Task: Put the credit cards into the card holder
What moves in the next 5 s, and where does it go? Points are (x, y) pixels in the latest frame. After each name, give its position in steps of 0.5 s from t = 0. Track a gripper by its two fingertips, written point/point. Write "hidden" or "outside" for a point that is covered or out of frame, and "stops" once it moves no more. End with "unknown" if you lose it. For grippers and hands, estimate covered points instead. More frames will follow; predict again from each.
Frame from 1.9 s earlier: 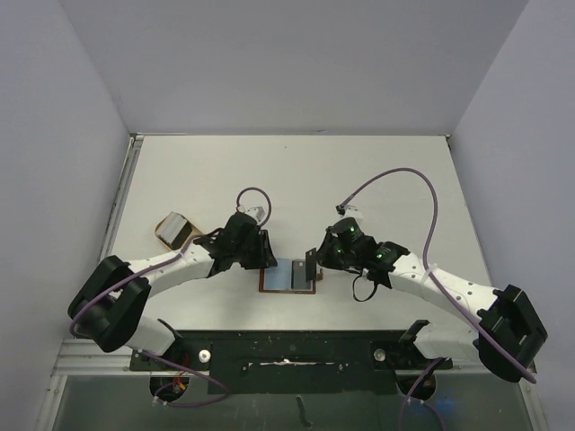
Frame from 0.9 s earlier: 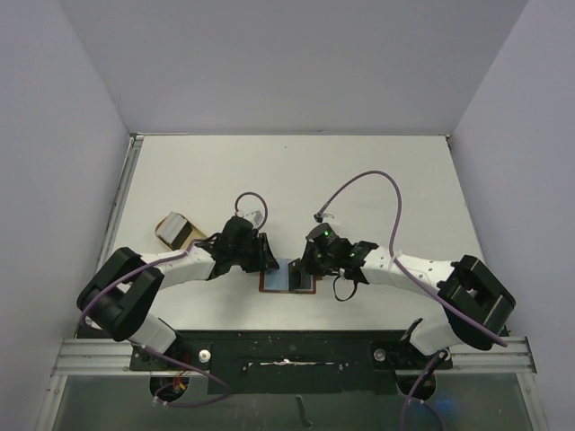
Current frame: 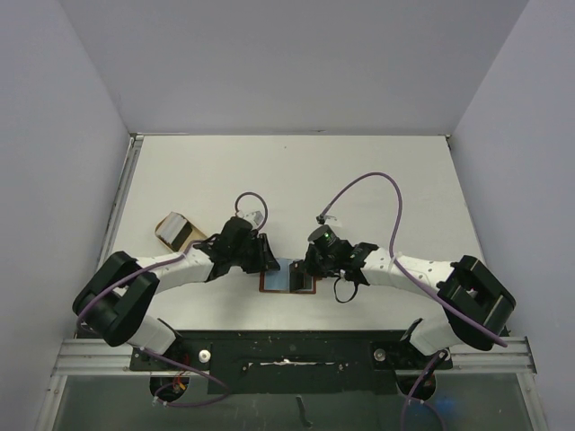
black credit card: (296, 276) (297, 276) (298, 276) (297, 275) (289, 272) (283, 270) (283, 271) (288, 272) stops
robot's left gripper: (274, 268)/(279, 267) (280, 268)/(281, 267) (273, 269)/(273, 269) (261, 271)/(261, 271) (256, 268)/(261, 267) (252, 275)/(259, 274) (253, 273)/(259, 272) stops
robot's right gripper: (301, 269)/(301, 269) (301, 269)/(301, 269) (301, 268)/(301, 268) (302, 269)/(302, 269) (292, 257)/(292, 257) (287, 263)/(287, 263) stops

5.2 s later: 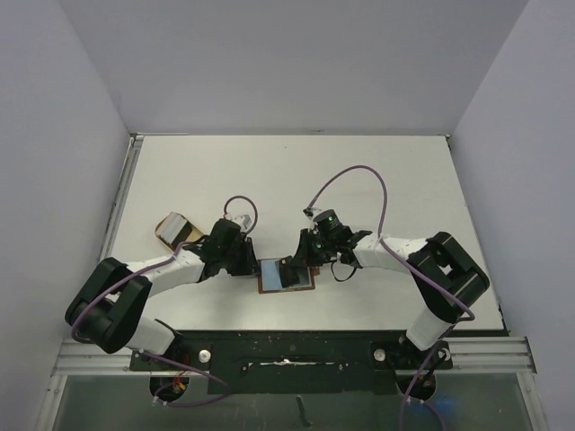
robot's left gripper: (259, 271)/(261, 271) (259, 271)/(261, 271) (259, 271)/(261, 271) (261, 274)/(263, 273) (262, 274)/(264, 274) (263, 276)/(265, 276) (264, 278)/(266, 277) (266, 277)/(268, 277) (269, 275)/(270, 275) (268, 267)/(274, 265) (266, 273)/(274, 270)
robot's right gripper: (292, 265)/(292, 265) (293, 264)/(293, 264) (295, 268)/(295, 268) (297, 268)/(297, 268) (297, 266)/(297, 266) (297, 263)/(297, 263) (292, 267)/(295, 268) (286, 268)/(293, 269) (283, 271)/(289, 271) (288, 267)/(301, 266) (306, 260)/(323, 258)

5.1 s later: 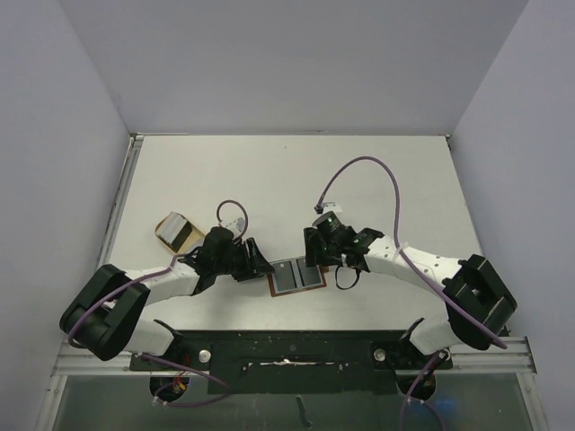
brown leather card holder: (296, 277) (289, 277) (282, 277) (278, 278) (275, 278) (280, 277) stops
black credit card: (284, 277) (277, 278) (270, 278) (265, 278) (261, 278) hidden hidden hidden hidden hidden hidden
robot's left gripper: (265, 273)/(274, 270) (268, 272)/(276, 268) (274, 267)/(281, 263) (252, 270)/(264, 267) (249, 272)/(262, 268) (262, 264)/(272, 258) (279, 264)/(284, 260) (283, 266)/(286, 265) stops
robot's right gripper: (307, 260)/(324, 258) (316, 268)/(325, 267) (311, 271)/(313, 271) (308, 274)/(309, 274) (305, 276)/(306, 276) (305, 276)/(306, 276) (302, 276)/(304, 276) (304, 273)/(307, 273) stops

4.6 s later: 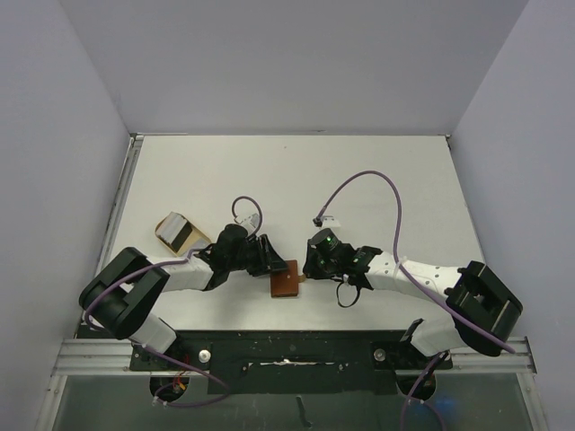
robot's left gripper: (282, 268)/(287, 266) (277, 269)/(283, 268) (269, 270)/(277, 269) (284, 269)/(285, 269) (284, 271)/(284, 271) (280, 269)/(283, 268) (269, 268)/(276, 267) (272, 271)/(279, 270) stops
robot's right gripper: (304, 270)/(307, 270) (306, 270)/(306, 270) (305, 270)/(305, 270) (307, 264)/(307, 264) (301, 266)/(301, 266) (296, 269)/(296, 269) (294, 269)/(294, 269) (291, 270)/(291, 270) stops

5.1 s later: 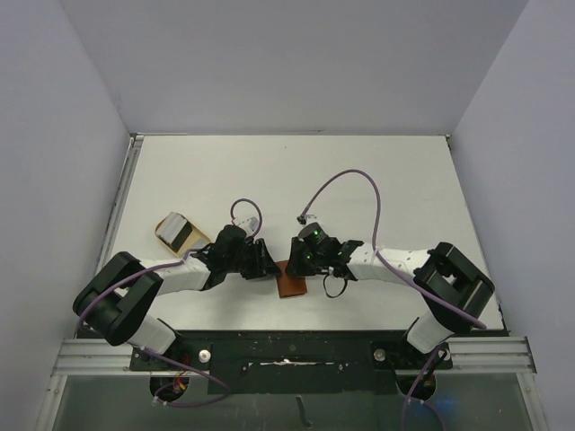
robot's right gripper: (287, 270)/(290, 270) (294, 252)/(299, 252) (293, 267)/(296, 267) (294, 270)/(298, 270) (294, 274)/(297, 275) (292, 276)/(294, 276) (292, 276)/(294, 277) (292, 276)/(294, 276) (291, 277)/(293, 278) (292, 279)/(294, 279) (290, 274)/(295, 274)

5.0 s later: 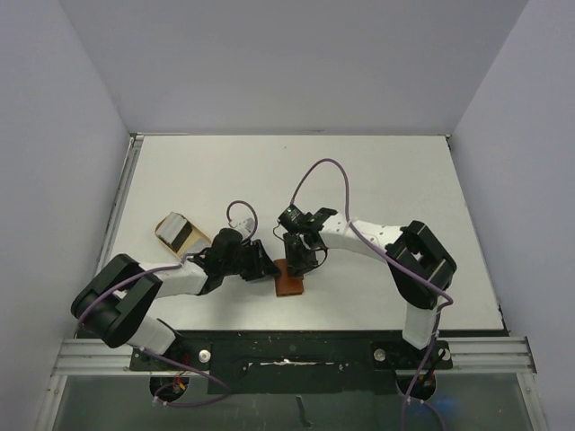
robot's left gripper: (275, 272)/(280, 271) (263, 254)/(272, 252) (256, 253)/(265, 252) (265, 260)/(269, 259) (270, 267)/(274, 266) (270, 269)/(274, 268) (272, 269)/(276, 268) stops

